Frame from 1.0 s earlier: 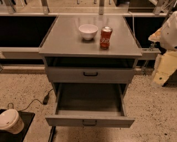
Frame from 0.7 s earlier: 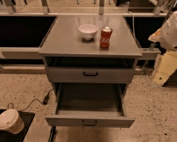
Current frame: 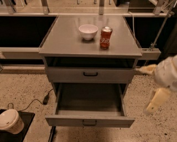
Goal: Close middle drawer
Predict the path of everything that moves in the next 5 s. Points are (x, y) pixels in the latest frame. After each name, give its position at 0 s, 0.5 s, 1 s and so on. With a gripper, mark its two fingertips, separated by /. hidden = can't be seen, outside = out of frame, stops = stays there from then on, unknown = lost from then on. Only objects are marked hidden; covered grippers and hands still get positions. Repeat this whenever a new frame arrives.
gray drawer with black handle: (90, 106) (90, 106) (90, 106) (90, 106) (90, 106) (90, 106) (90, 106) (90, 106) (90, 106) (90, 105) (90, 100)
robot gripper: (136, 70)/(146, 113) (136, 102)/(142, 138) (136, 114)/(144, 141) (135, 122)/(143, 141) (137, 140)/(142, 141) outside outside (111, 134)/(111, 141) (113, 133)/(109, 141) (116, 124)/(107, 141) (116, 114)/(104, 135)

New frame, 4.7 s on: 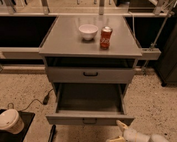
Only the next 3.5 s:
gray drawer with black handle: (90, 105) (90, 97) (90, 93) (90, 91) (90, 90) (90, 89) (90, 88) (90, 87)
robot gripper: (117, 121)/(106, 141) (116, 111)/(103, 132) (116, 108)/(102, 129) (115, 107)/(101, 127) (112, 104)/(99, 125) (112, 102)/(98, 121) (111, 97)/(98, 115) (111, 94)/(97, 109)

